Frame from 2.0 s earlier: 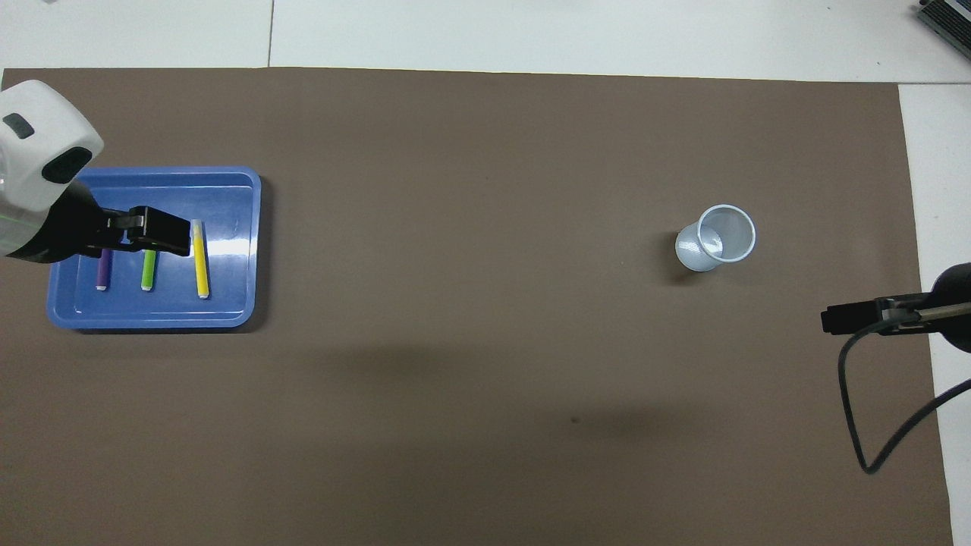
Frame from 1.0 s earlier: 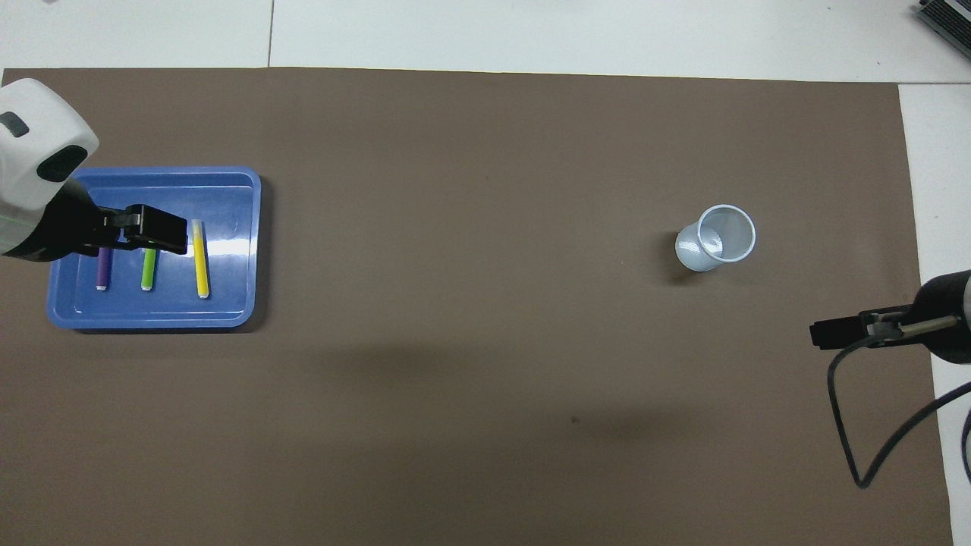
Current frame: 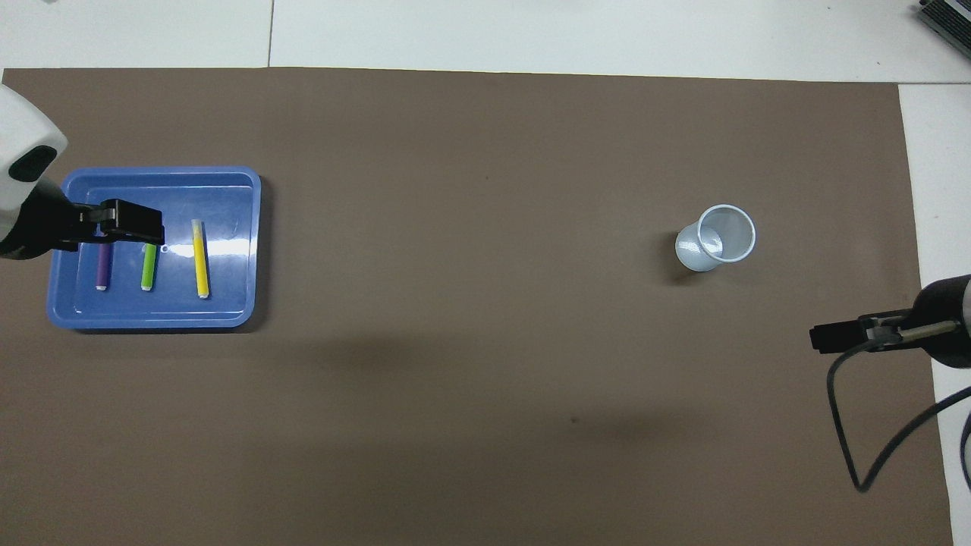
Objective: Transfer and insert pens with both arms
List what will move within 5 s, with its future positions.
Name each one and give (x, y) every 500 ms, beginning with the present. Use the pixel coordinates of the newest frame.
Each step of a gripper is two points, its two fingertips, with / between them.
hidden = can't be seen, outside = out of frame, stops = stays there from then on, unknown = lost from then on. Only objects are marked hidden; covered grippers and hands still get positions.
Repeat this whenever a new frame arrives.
yellow pen: (200, 259) (200, 259) (200, 259) (200, 259) (200, 259) (200, 259) (200, 259) (203, 259) (195, 247) (202, 227) (275, 240)
robot's left gripper: (156, 233)/(74, 240) (168, 218)/(97, 225) (187, 237)/(124, 245) (205, 247)/(149, 256) (215, 252)/(170, 260) (219, 253)/(175, 260) (218, 253)/(187, 258) (209, 254)/(200, 255) (201, 249)/(191, 251) (202, 221)/(193, 224) (277, 228)/(269, 235)

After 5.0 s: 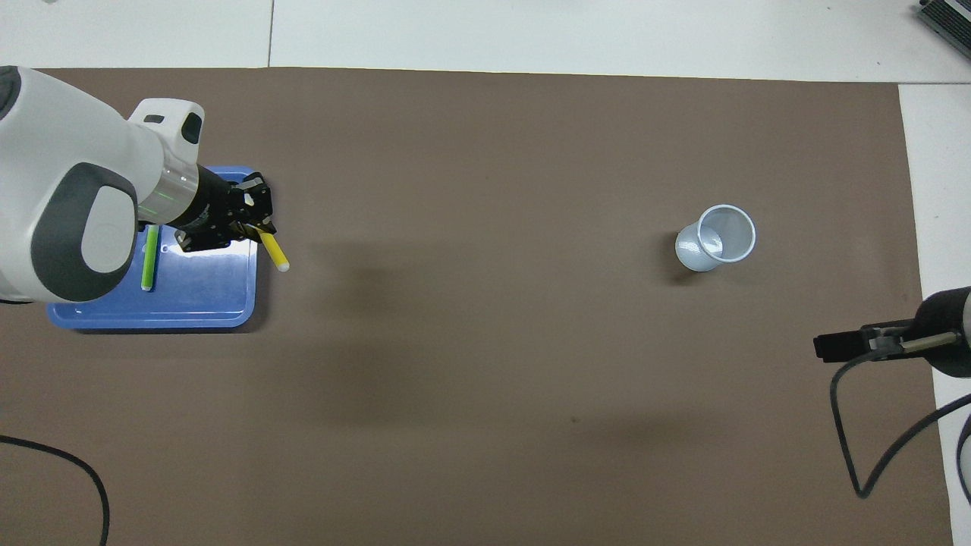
yellow pen: (265, 238) (373, 261) (482, 267) (578, 271) (632, 260) (676, 287) (677, 287) (672, 279) stops
robot's left gripper: (269, 226)/(260, 232) (376, 249)/(370, 259) (475, 256)/(472, 268) (567, 262)/(568, 274) (611, 250)/(614, 263) (659, 277)/(662, 290) (659, 278)/(661, 291) (654, 269)/(657, 282) stops
robot's right gripper: (899, 337)/(821, 347) (862, 326)/(804, 324) (801, 271)/(757, 264) (700, 236)/(652, 233) (690, 260)/(642, 264) (686, 256)/(646, 259) (704, 261)/(671, 263) (705, 262)/(679, 264) (702, 263)/(680, 264) stops

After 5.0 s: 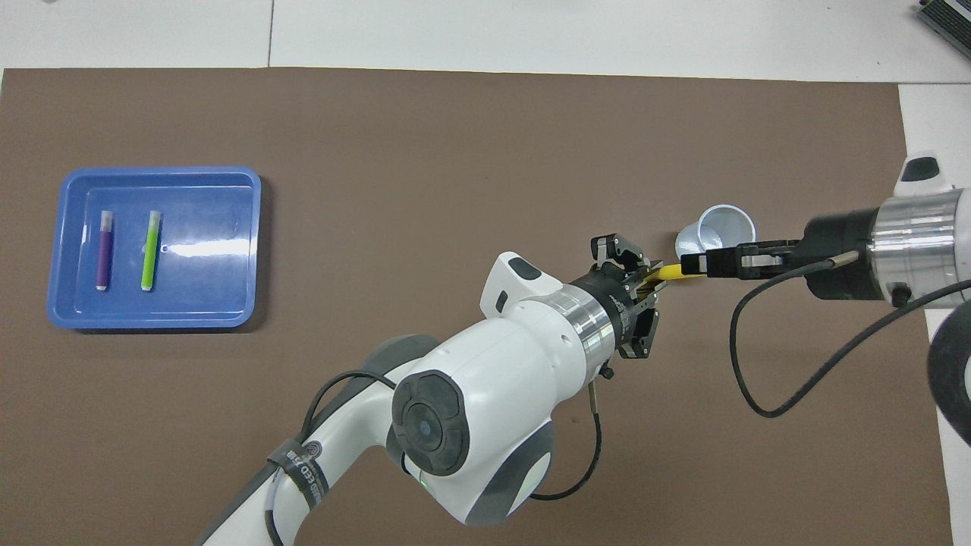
yellow pen: (674, 271) (674, 271) (674, 271) (722, 268) (760, 256) (764, 236) (739, 232) (728, 236) stops
robot's left gripper: (657, 262)/(660, 275) (656, 262)/(660, 275) (653, 252)/(662, 287) (588, 207)/(611, 276) (539, 183)/(547, 253) (432, 173)/(420, 240) (346, 177)/(316, 236) (213, 186)/(163, 230) (187, 170)/(133, 210) (171, 150)/(120, 193) (158, 171)/(92, 188)
robot's right gripper: (695, 264)/(683, 265) (692, 265)/(682, 266) (702, 264)/(692, 265) (740, 257)/(729, 259) (811, 252)/(798, 254) (791, 225)/(779, 226) (776, 219)/(764, 220) (792, 213)/(745, 221) (855, 217)/(790, 227) (906, 239)/(833, 253) (859, 258)/(784, 268)

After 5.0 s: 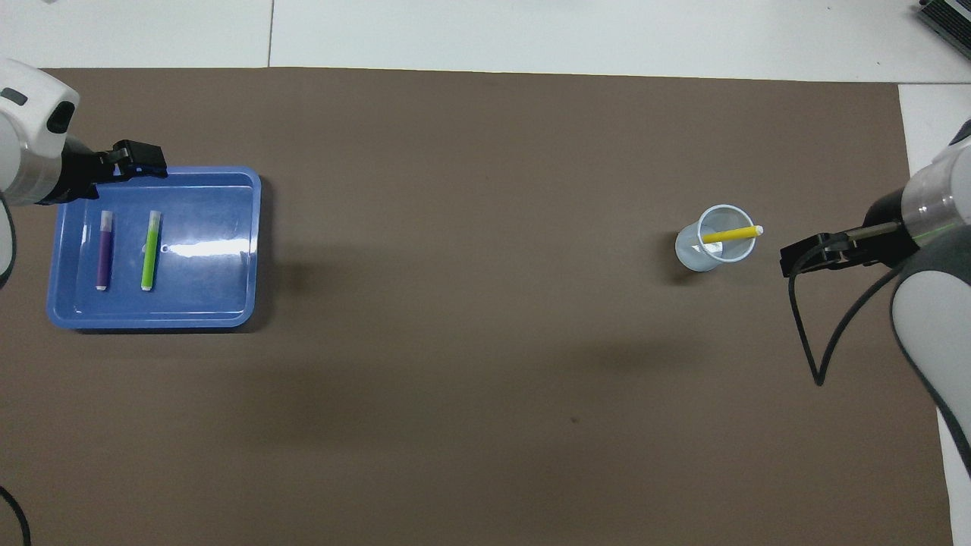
green pen: (150, 250) (150, 250) (150, 250) (150, 250) (150, 250) (150, 250) (146, 239) (183, 223) (264, 225) (382, 235) (500, 243)
robot's left gripper: (158, 168)/(93, 188) (152, 197)/(87, 196) (148, 222)/(90, 219) (168, 238)/(116, 234) (166, 242)/(130, 239) (155, 242)/(145, 241) (152, 234)/(142, 233) (179, 210)/(170, 213) (261, 208)/(253, 214) (402, 226)/(396, 236) (490, 230)/(488, 241)
robot's right gripper: (863, 257)/(788, 268) (864, 258)/(789, 266) (862, 258)/(787, 267) (862, 259)/(787, 268) (862, 259)/(787, 268) (862, 259)/(787, 267) (866, 260)/(791, 269) (874, 264)/(799, 273) (825, 258)/(758, 263) (733, 244)/(681, 230) (687, 247)/(644, 238)

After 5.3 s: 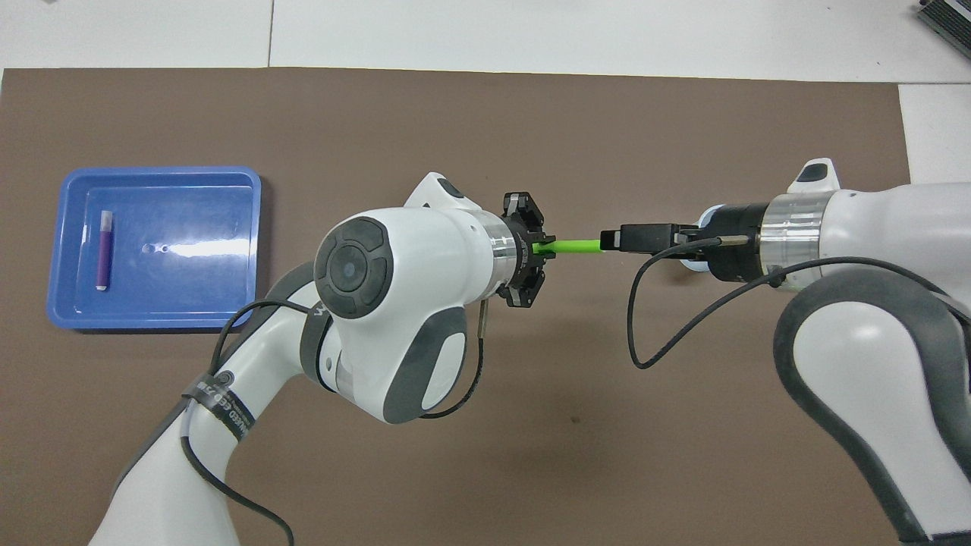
green pen: (567, 246) (590, 246) (613, 246) (628, 253) (630, 250) (631, 249) (632, 247) (638, 247) (669, 246) (741, 242) (758, 237)
robot's left gripper: (548, 237)/(548, 249) (581, 237)/(583, 249) (593, 239)/(595, 251) (605, 246)/(607, 258) (609, 241)/(610, 253) (607, 241)/(609, 253) (608, 239)/(610, 251) (608, 232)/(612, 255) (581, 195)/(595, 264) (499, 136)/(523, 203) (394, 96)/(417, 165)
robot's right gripper: (652, 246)/(606, 241) (646, 249)/(600, 245) (646, 248)/(606, 244) (658, 242)/(625, 237) (651, 242)/(628, 238) (647, 241)/(631, 239) (643, 240)/(633, 238) (655, 237)/(645, 236) (695, 235)/(684, 235) (773, 228)/(760, 231) (776, 223)/(764, 226)

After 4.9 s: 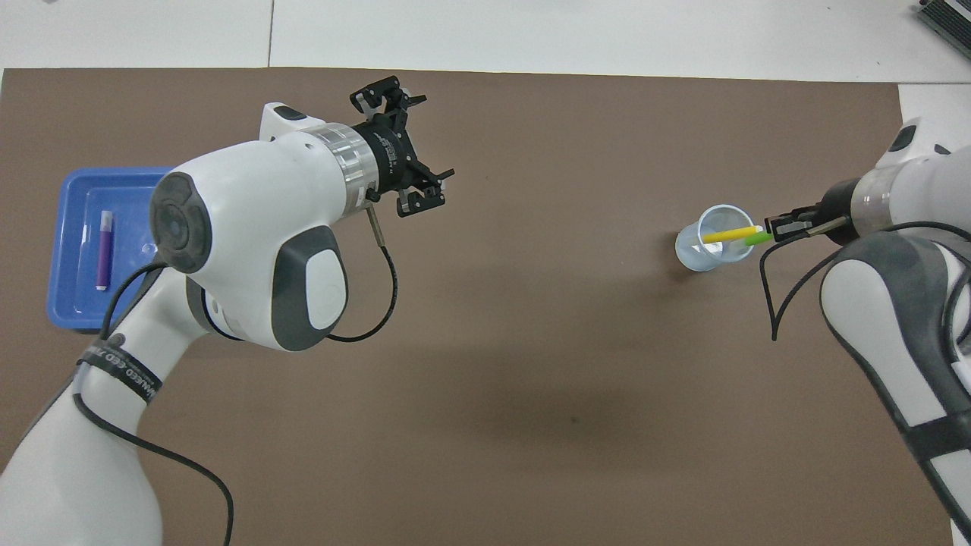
green pen: (762, 237) (747, 237) (728, 236) stops
robot's left gripper: (418, 99)/(445, 166) (366, 107)/(365, 176) (293, 131)/(268, 189) (227, 159)/(180, 197) (144, 192)/(82, 204) (121, 213)/(55, 210) (127, 239)/(70, 235) (122, 248)/(74, 247) (126, 253)/(88, 252) (125, 254)/(93, 253) (118, 253)/(105, 252)
robot's right gripper: (782, 221)/(770, 225) (764, 221)/(752, 224) (783, 213)/(736, 227) (855, 217)/(789, 233) (889, 250)/(816, 264) (890, 254)/(817, 267) (893, 255)/(819, 267) (902, 256)/(828, 267) stops

